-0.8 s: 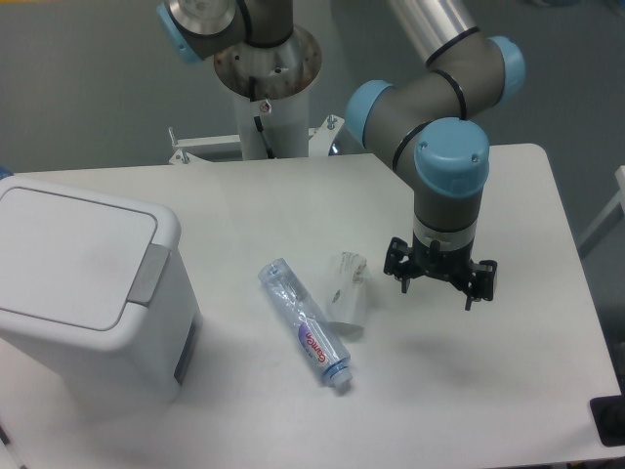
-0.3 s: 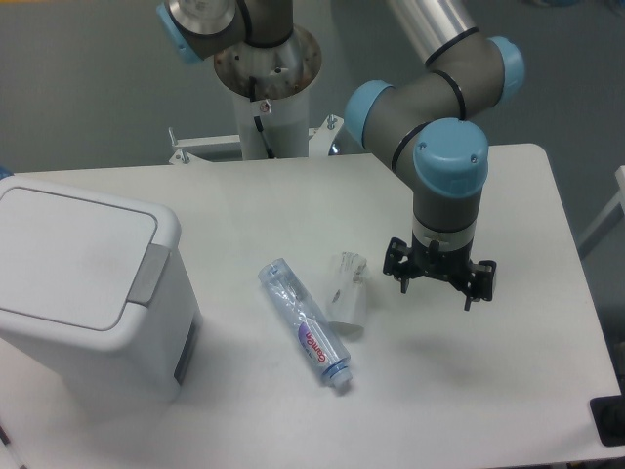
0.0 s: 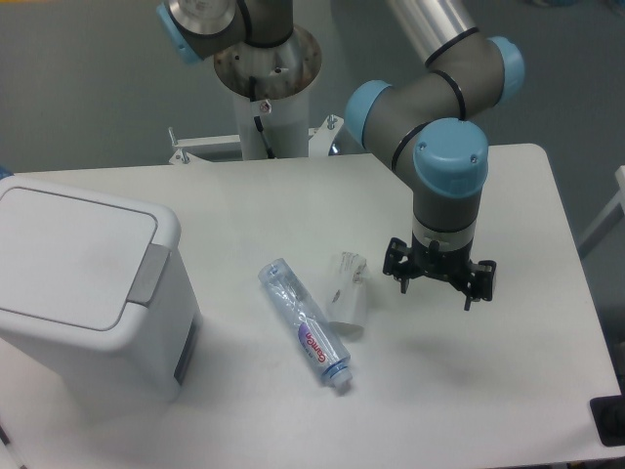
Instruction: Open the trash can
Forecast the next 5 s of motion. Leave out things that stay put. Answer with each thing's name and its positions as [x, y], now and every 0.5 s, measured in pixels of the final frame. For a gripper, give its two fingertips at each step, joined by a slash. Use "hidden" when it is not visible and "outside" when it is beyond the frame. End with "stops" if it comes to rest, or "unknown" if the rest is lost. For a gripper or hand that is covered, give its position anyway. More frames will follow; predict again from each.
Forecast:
gripper: [467, 308]/[407, 293] [462, 307]/[402, 292] [442, 316]/[378, 304] [409, 323]/[340, 316] [382, 320]/[310, 310] [364, 326]/[287, 319] [313, 338]/[231, 334] [245, 344]/[161, 332] [238, 322]/[159, 310] [233, 309]/[156, 297] [235, 310]/[158, 299]

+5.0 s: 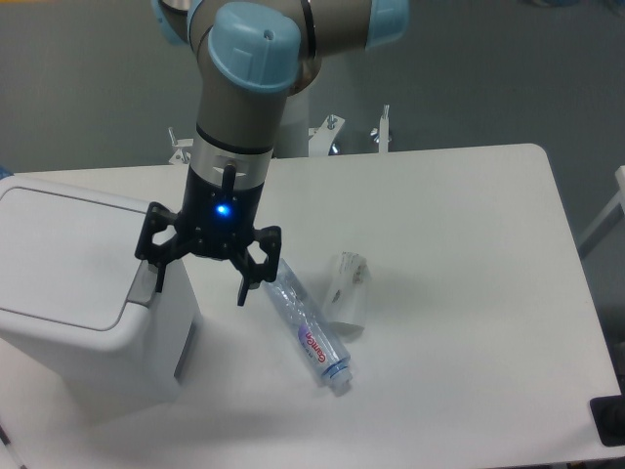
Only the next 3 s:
white trash can lid: [72, 257] [72, 257] [72, 257] [53, 233] [8, 179] [7, 192] [6, 204]
gripper: [235, 310]/[158, 299] [235, 309]/[159, 298] [235, 307]/[157, 295] [232, 306]/[156, 295] [232, 307]/[156, 296] [232, 309]/[156, 297] [354, 318]/[279, 310]

